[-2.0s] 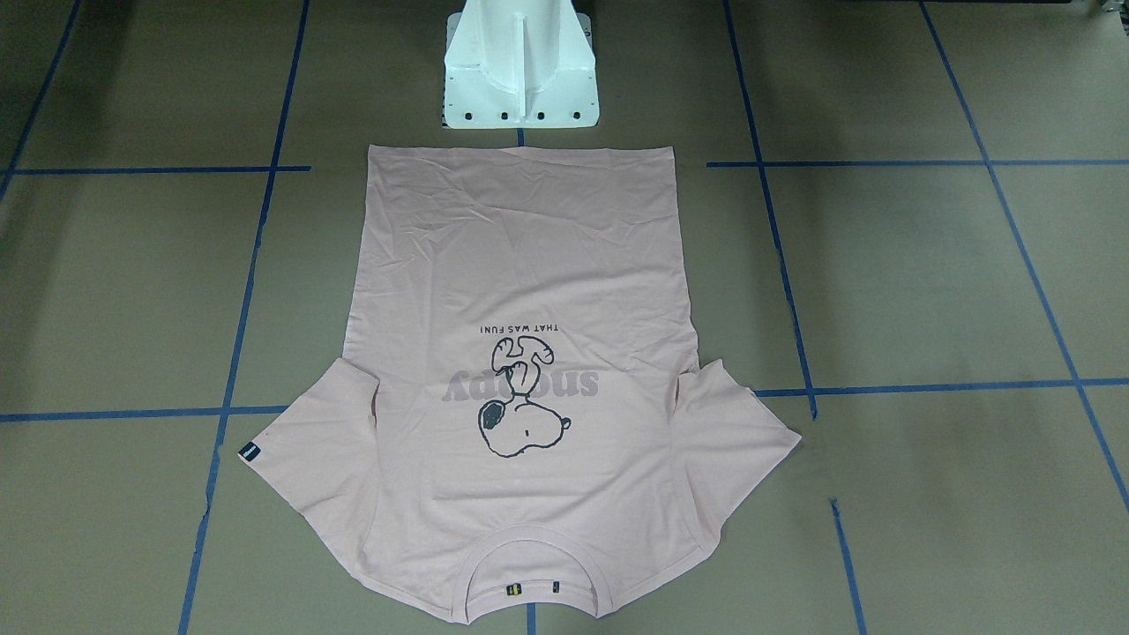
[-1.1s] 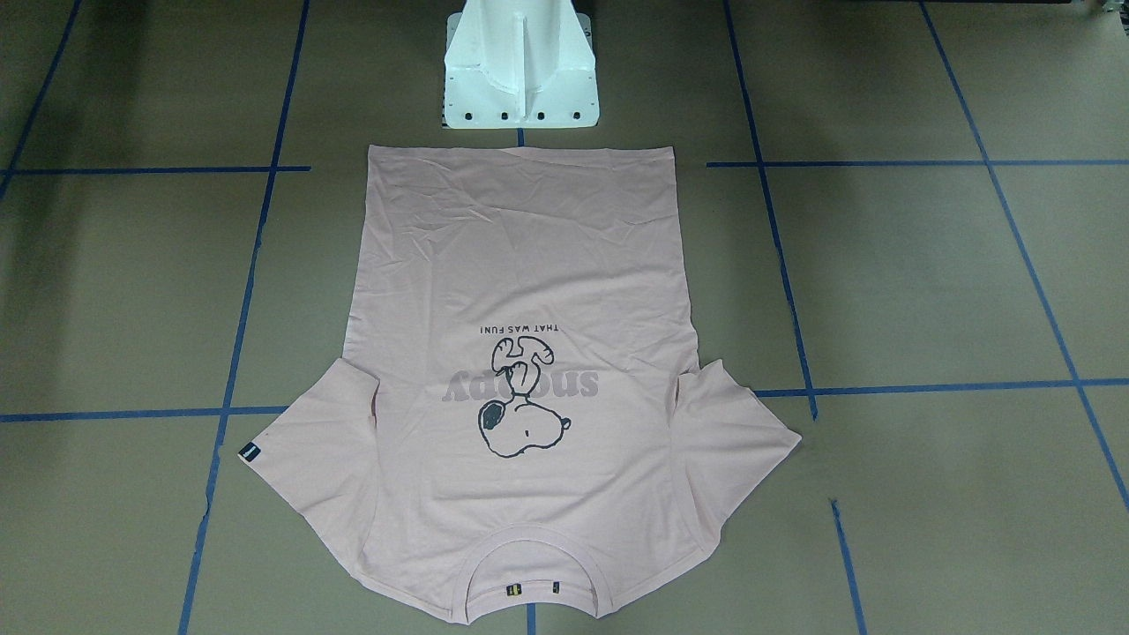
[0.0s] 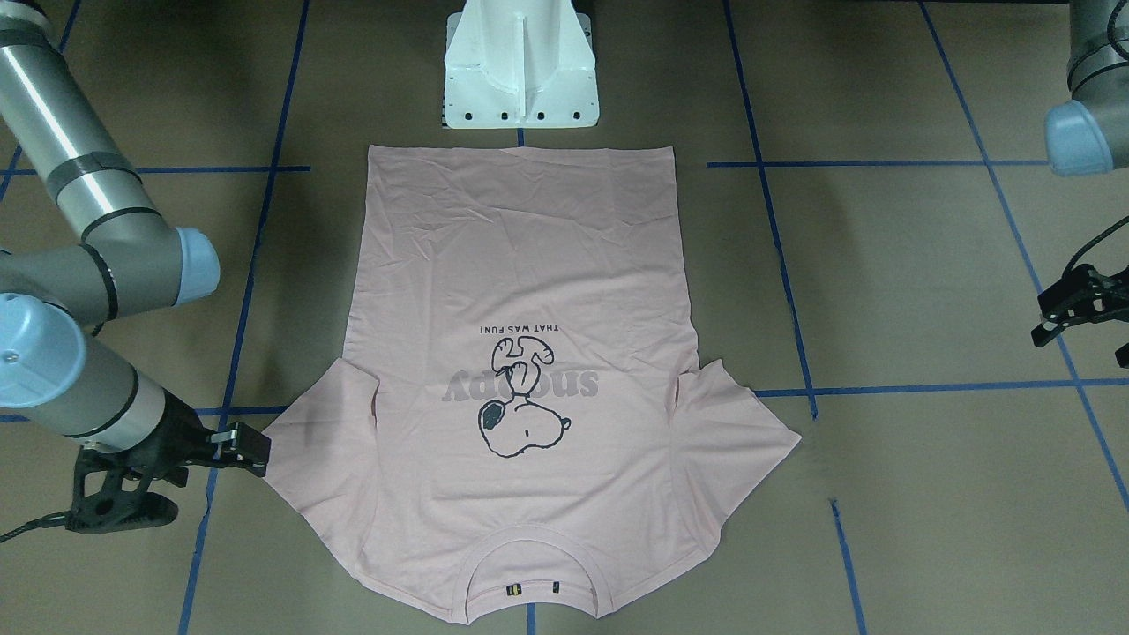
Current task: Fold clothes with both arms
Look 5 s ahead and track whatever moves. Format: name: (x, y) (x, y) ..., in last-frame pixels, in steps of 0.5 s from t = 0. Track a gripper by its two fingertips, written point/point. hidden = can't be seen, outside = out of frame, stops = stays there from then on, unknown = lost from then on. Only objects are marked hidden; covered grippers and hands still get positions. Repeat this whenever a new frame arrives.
robot's left gripper: (1116, 361)/(1038, 341) (1110, 364)/(1032, 344) (1110, 364)/(1031, 344) (1110, 364)/(1031, 344) (1110, 363)/(1031, 343) (1110, 363)/(1032, 343) (1110, 364)/(1032, 344) (1110, 363)/(1032, 344) (1110, 364)/(1031, 344) (1050, 373)/(977, 359) (872, 393)/(807, 395)
robot's right gripper: (264, 477)/(189, 487) (293, 469)/(222, 478) (294, 464)/(226, 473) (289, 463)/(225, 471) (276, 466)/(243, 470) (271, 468)/(269, 468) (333, 452)/(331, 452) (428, 469)/(427, 470) (465, 480)/(451, 484) (491, 467)/(422, 483) (418, 422)/(341, 424)

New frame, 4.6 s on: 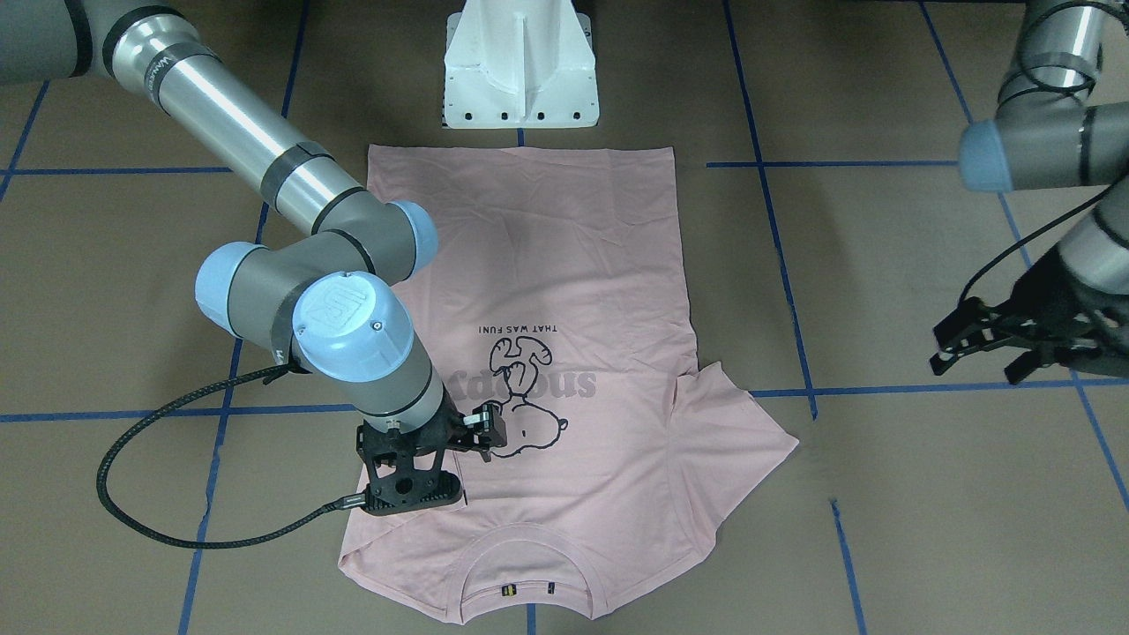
robot's left gripper: (1004, 379)/(934, 369) (847, 401)/(784, 406) (824, 435)/(768, 442) (811, 441)/(764, 446) (789, 443)/(772, 445) (743, 415)/(742, 415) (630, 433)/(629, 433) (598, 443)/(593, 444) (612, 407)/(554, 417) (669, 299)/(607, 303) (715, 245)/(654, 244)
robot's right gripper: (489, 459)/(415, 472) (387, 415)/(309, 414) (338, 411)/(260, 408) (332, 411)/(254, 409) (332, 411)/(254, 409) (330, 412)/(252, 410) (322, 414)/(246, 414) (321, 414)/(246, 415) (332, 400)/(258, 401) (356, 305)/(289, 305) (383, 199)/(324, 195)

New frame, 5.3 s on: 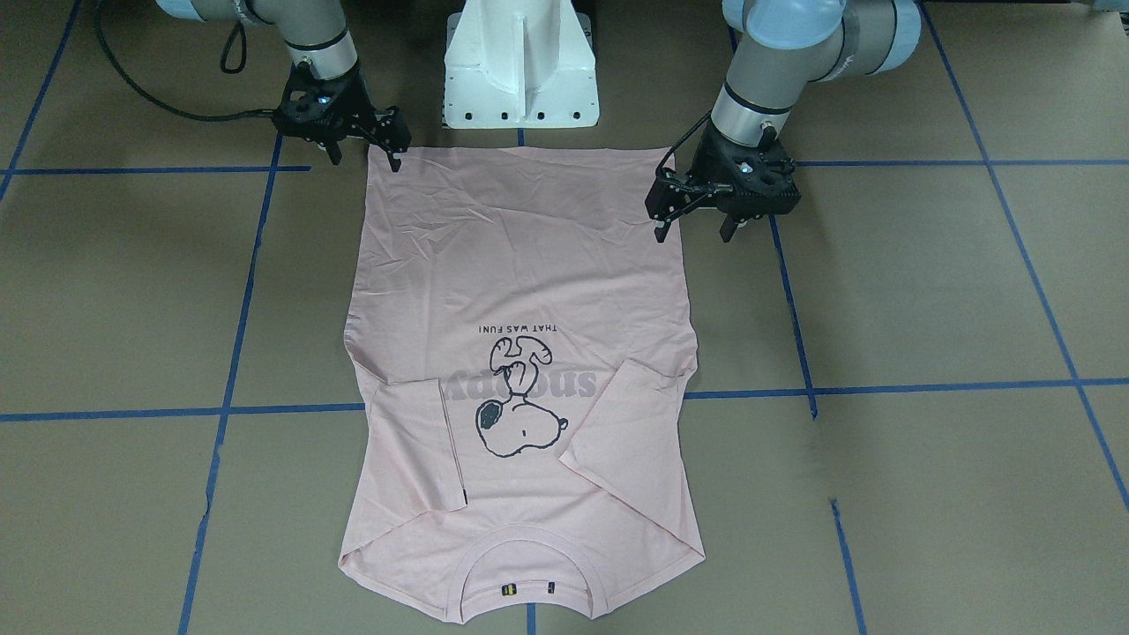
robot's left gripper: (720, 240)/(660, 240) (720, 238)/(659, 237) (718, 236)/(658, 235) (718, 236)/(658, 235) (717, 236)/(657, 235) (716, 236)/(656, 235) (715, 236)/(654, 235) (716, 232)/(658, 234) (712, 182)/(662, 194) (687, 145)/(644, 162) (688, 143)/(645, 160)
robot's right gripper: (397, 173)/(342, 167) (396, 171)/(344, 167) (398, 167)/(346, 163) (396, 162)/(344, 156) (402, 157)/(355, 153) (395, 160)/(365, 157) (376, 163)/(375, 162) stops

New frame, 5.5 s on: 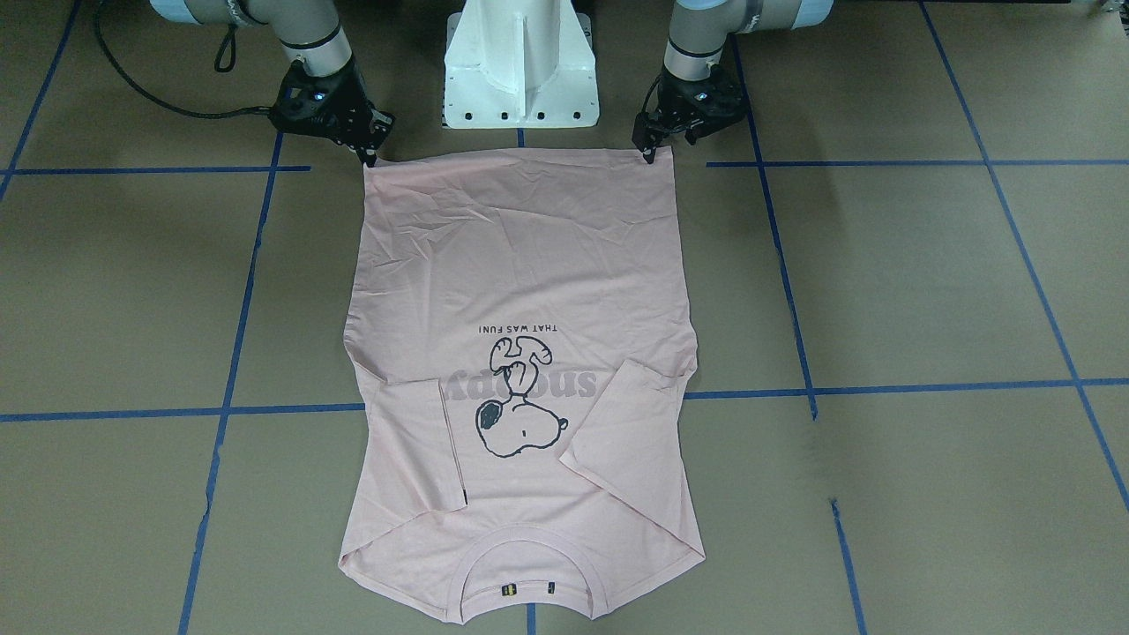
pink Snoopy T-shirt: (522, 383) (522, 383) (522, 382) (522, 350) (522, 317) (523, 297) (524, 318) (526, 358) (528, 383) (528, 388) (529, 393)
robot's left gripper: (687, 145)/(648, 162) (684, 149)/(648, 165) (666, 160)/(661, 162) (655, 150)/(654, 150) (645, 97)/(644, 98) (644, 42)/(643, 43) (653, 108)/(652, 108) (695, 233)/(693, 233) (725, 371)/(724, 372) (739, 433)/(738, 433) (731, 444)/(729, 444)
robot's right gripper: (373, 168)/(372, 168) (372, 169)/(371, 169) (372, 169)/(371, 169) (370, 162)/(369, 162) (353, 111)/(352, 111) (350, 80)/(349, 80) (350, 190)/(349, 190) (330, 325)/(329, 325) (344, 430)/(343, 430) (334, 491)/(332, 491) (339, 504)/(338, 504)

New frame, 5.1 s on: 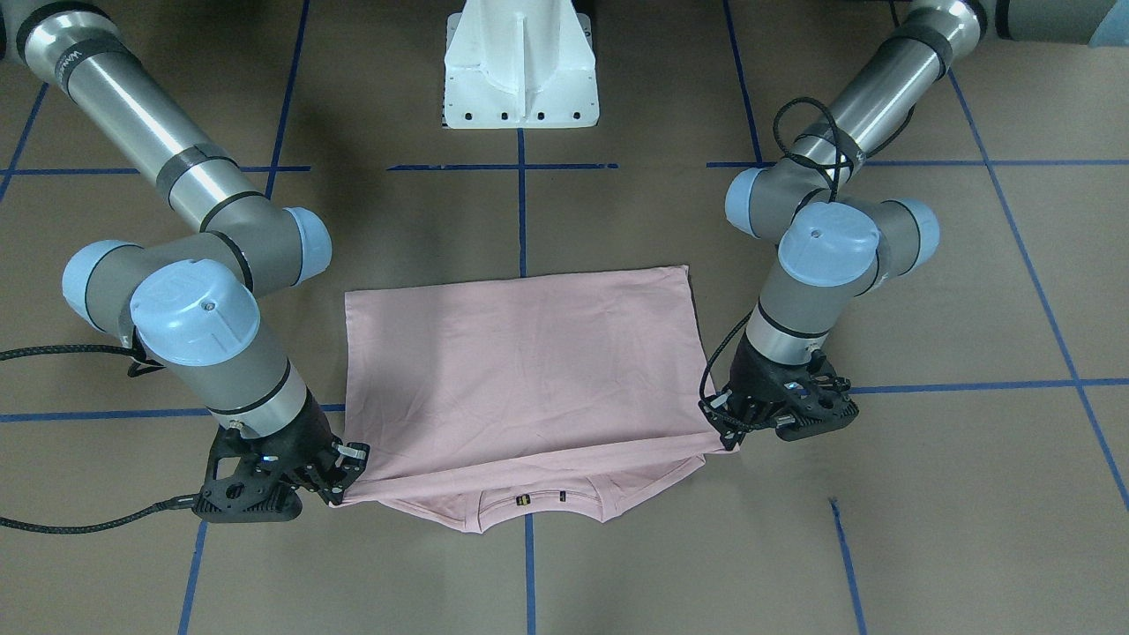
pink Snoopy T-shirt: (529, 393) (529, 393) (529, 393) (529, 393) (529, 393) (529, 393) (523, 390) (517, 386) (505, 374) (455, 309) (429, 273)
robot's left gripper: (730, 445)/(728, 445) (725, 448)/(721, 449) (750, 440)/(703, 451) (753, 425)/(693, 436) (753, 419)/(693, 430) (748, 414)/(689, 426) (745, 406)/(685, 419) (745, 406)/(684, 418) (743, 405)/(682, 417) (739, 401)/(677, 412) (710, 369)/(650, 378)
robot's right gripper: (340, 505)/(339, 505) (348, 507)/(335, 507) (372, 492)/(312, 493) (385, 391)/(323, 387) (391, 323)/(332, 315) (393, 311)/(335, 303) (385, 313)/(340, 307) (364, 312)/(361, 311) (343, 275)/(343, 275) (334, 164)/(334, 164) (364, 119)/(336, 120)

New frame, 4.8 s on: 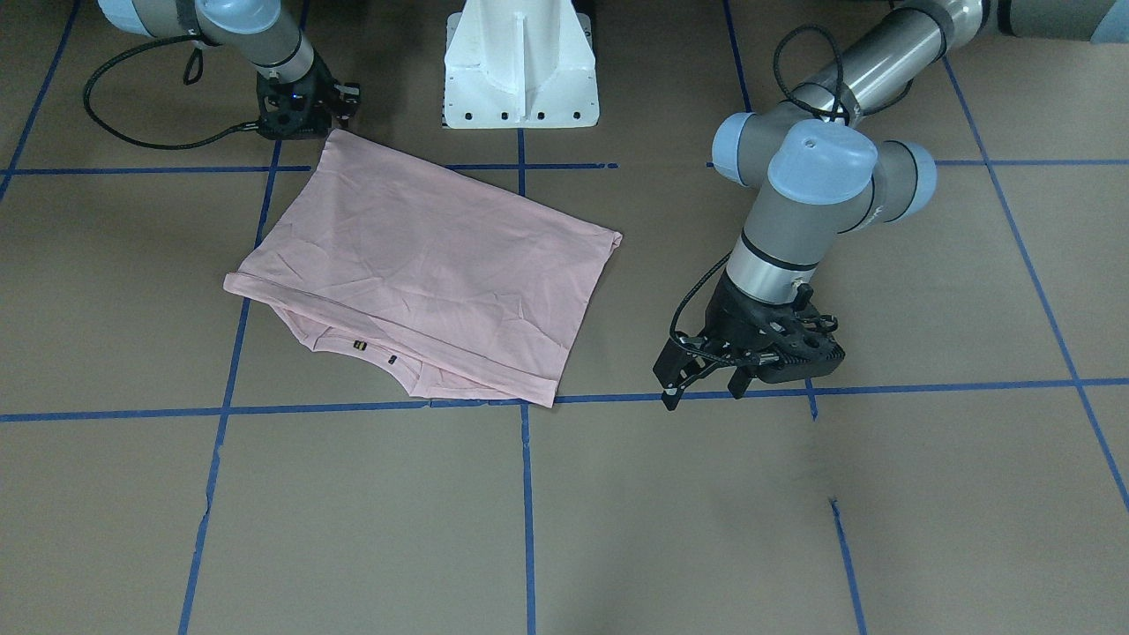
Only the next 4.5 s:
pink Snoopy T-shirt: (429, 273) (429, 273) (429, 273) (429, 273) (429, 274) (429, 274) (429, 275) (462, 301) (502, 333) (523, 367)
robot's left gripper: (732, 396)/(670, 406) (672, 301)/(618, 316) (625, 229)/(583, 253) (620, 220)/(581, 244) (626, 220)/(588, 244) (624, 227)/(592, 248) (606, 241)/(606, 242) (646, 293)/(646, 294) (666, 408)/(665, 408) (649, 498)/(648, 498)
robot's right gripper: (343, 128)/(336, 129) (376, 130)/(326, 130) (372, 159)/(316, 158) (371, 161)/(314, 161) (371, 161)/(314, 161) (370, 162)/(313, 162) (370, 162)/(313, 162) (370, 163)/(313, 162) (364, 169)/(308, 167) (362, 174)/(305, 172)

